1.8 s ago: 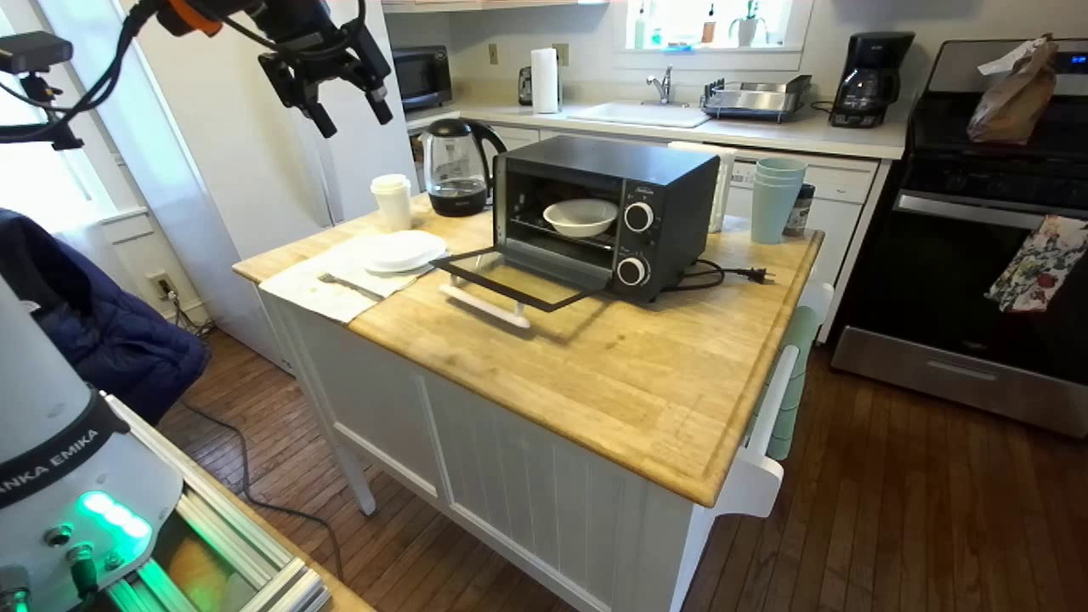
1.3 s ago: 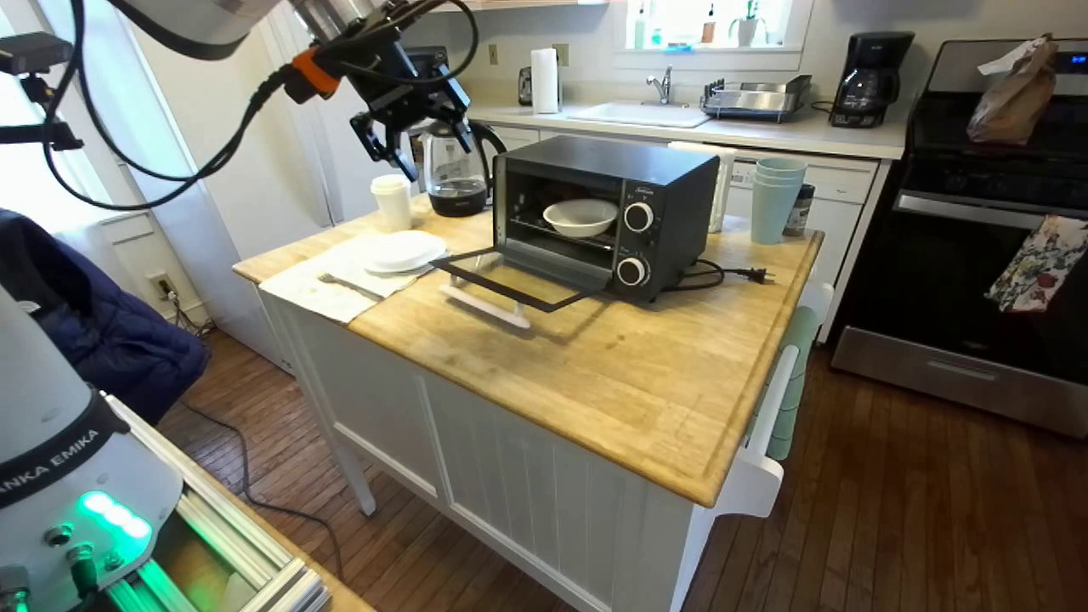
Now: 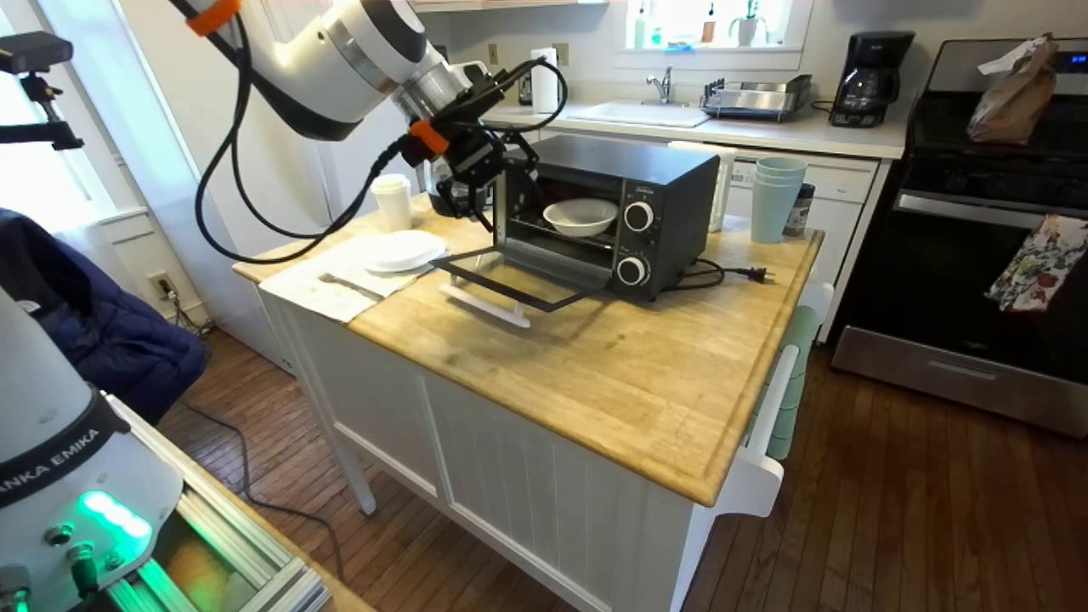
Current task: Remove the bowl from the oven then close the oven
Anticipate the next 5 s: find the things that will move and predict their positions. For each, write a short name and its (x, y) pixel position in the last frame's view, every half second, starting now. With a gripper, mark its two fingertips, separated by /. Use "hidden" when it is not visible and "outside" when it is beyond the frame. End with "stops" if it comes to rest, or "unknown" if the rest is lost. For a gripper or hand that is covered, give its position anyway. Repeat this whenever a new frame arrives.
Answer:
gripper: (537, 195)/(493, 227) (556, 206)/(516, 238) (565, 209)/(528, 241) (567, 215)/(533, 243) (567, 214)/(541, 236) (565, 216)/(544, 234) (563, 219)/(547, 232) (560, 222)/(552, 228) stops

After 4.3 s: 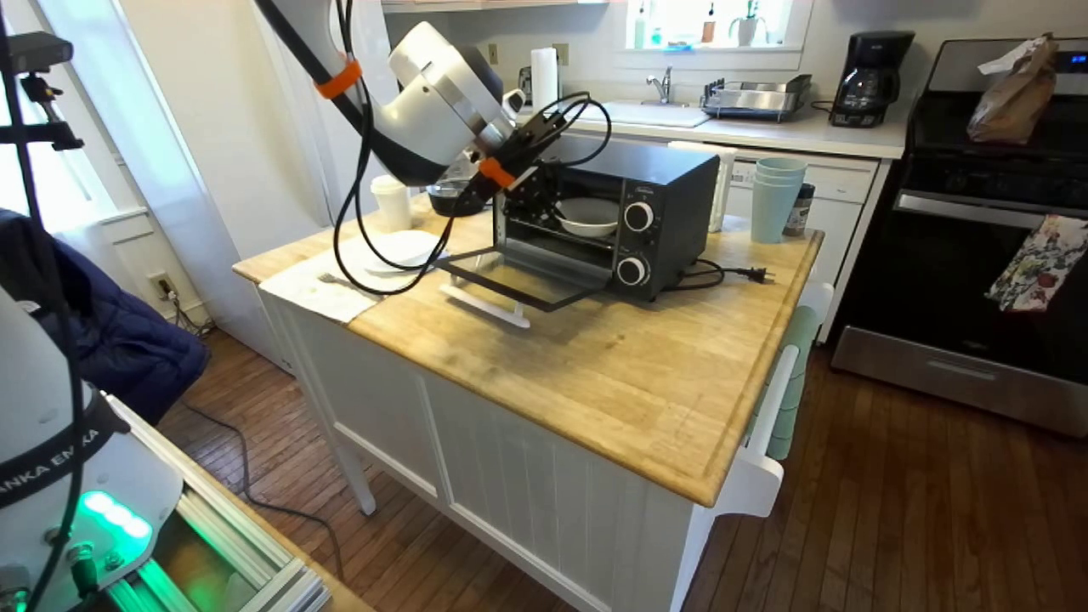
white bowl: (587, 218) (584, 217) (580, 216) (567, 219) (547, 223) (528, 221) (522, 222) (489, 226) (442, 219) (405, 218) (395, 227)
gripper: (560, 219)/(558, 221) (560, 219)/(557, 221) (551, 218)/(548, 220) (536, 221)/(533, 223) (517, 224)/(515, 226) (495, 223)/(492, 226) (493, 224)/(490, 226) (459, 228)/(457, 230) (412, 223)/(410, 225) (376, 221)/(374, 224) (366, 230)/(364, 233)

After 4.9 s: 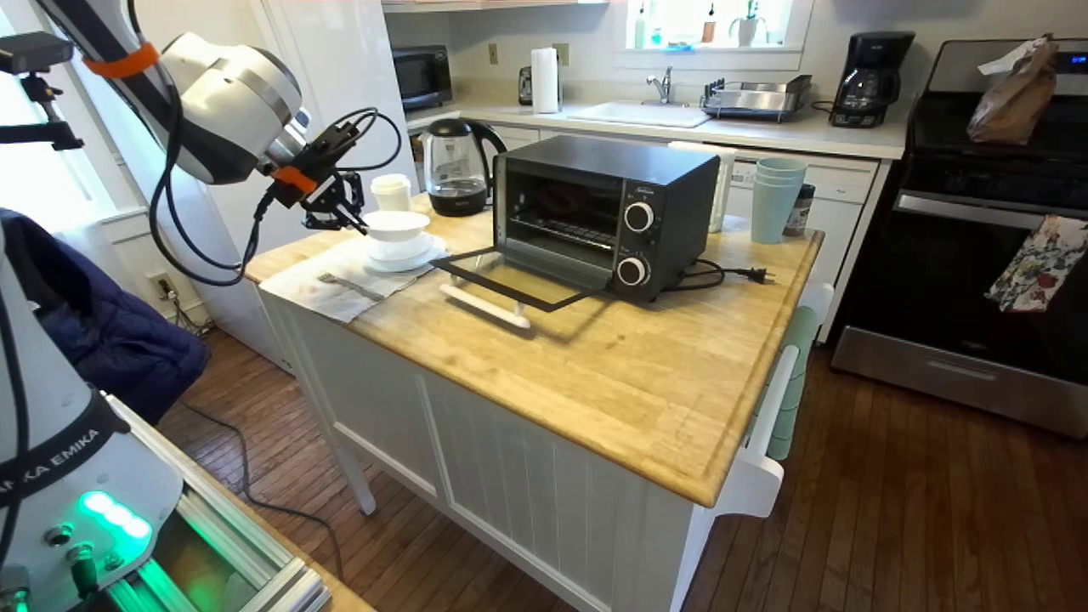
gripper: (366, 229)/(364, 231) (369, 234)/(366, 236) (371, 241)/(369, 243) (376, 244)/(374, 246) (376, 245)/(372, 249) (379, 233)/(360, 255) (405, 210)/(374, 242) (423, 201)/(392, 235) (438, 214)/(408, 249) (448, 235)/(419, 271) (458, 236)/(434, 273)

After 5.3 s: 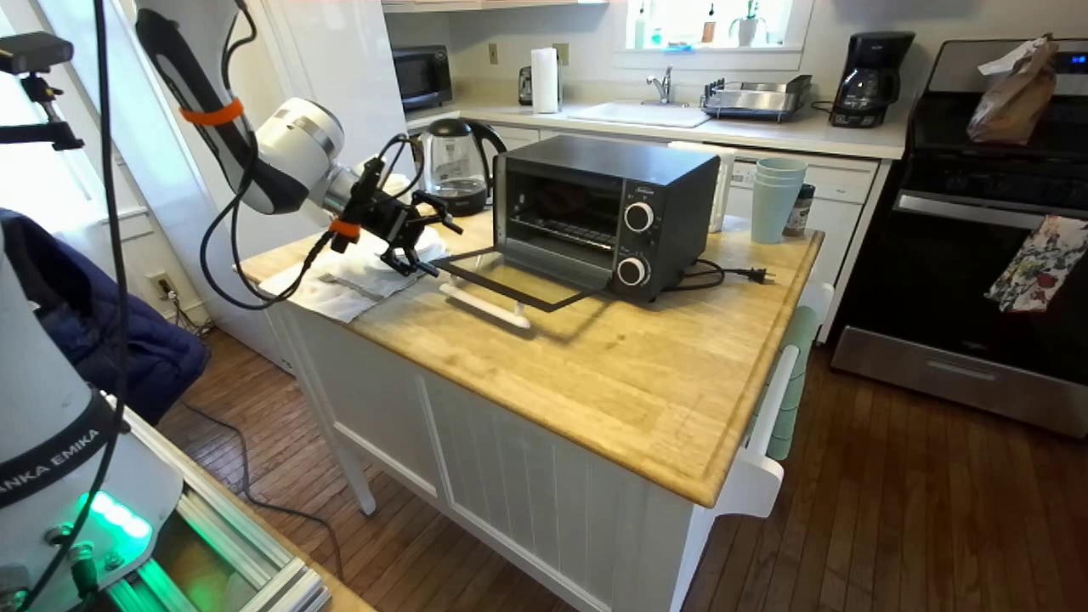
glass toaster oven door with handle: (520, 279) (519, 275) (519, 272) (520, 265) (522, 255) (525, 248) (529, 240) (527, 251) (519, 276) stops
gripper: (460, 232)/(439, 271) (462, 220)/(445, 261) (465, 210)/(451, 254) (463, 193)/(450, 238) (460, 177)/(450, 223) (461, 167)/(452, 214) (464, 155)/(455, 202) (471, 149)/(461, 195) (470, 164)/(456, 208) (461, 188)/(441, 229) (454, 216)/(432, 255)

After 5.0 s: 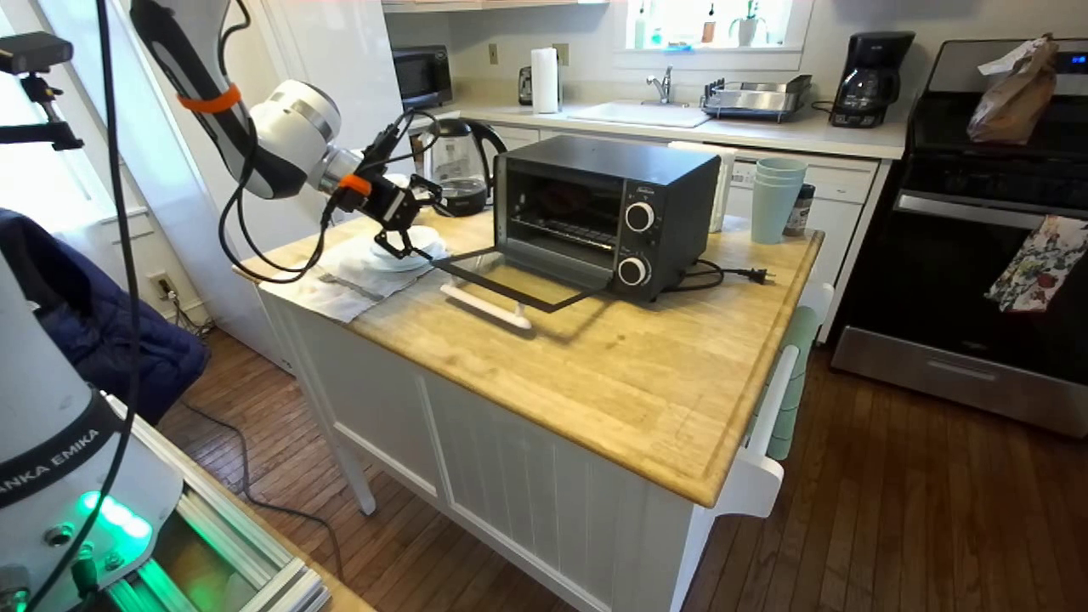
glass toaster oven door with handle: (520, 279) (520, 279) (519, 275) (519, 271) (520, 260) (526, 247) (533, 234) (544, 223) (550, 218) stops
gripper: (454, 216)/(432, 255) (455, 231)/(433, 270) (463, 229)/(444, 268) (467, 217)/(448, 258) (475, 195)/(457, 237) (477, 171)/(462, 214) (479, 153)/(466, 197) (481, 145)/(468, 190) (490, 146)/(476, 190) (491, 146)/(472, 189) (492, 125)/(465, 167)

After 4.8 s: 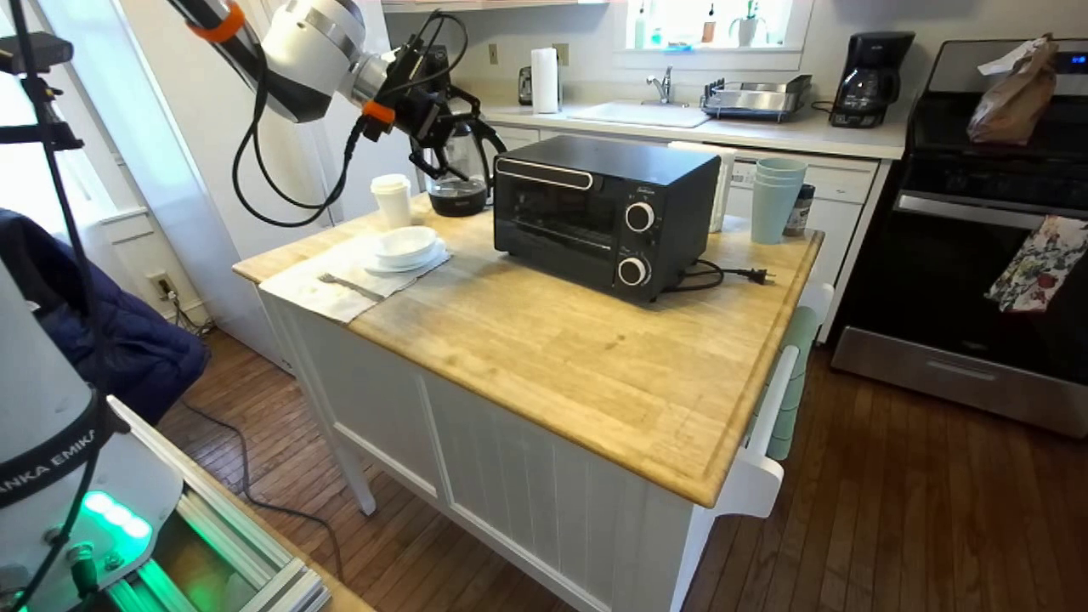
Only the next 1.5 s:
gripper: (493, 133)/(469, 176) (480, 122)/(451, 160) (461, 123)/(432, 152) (449, 122)/(422, 150)

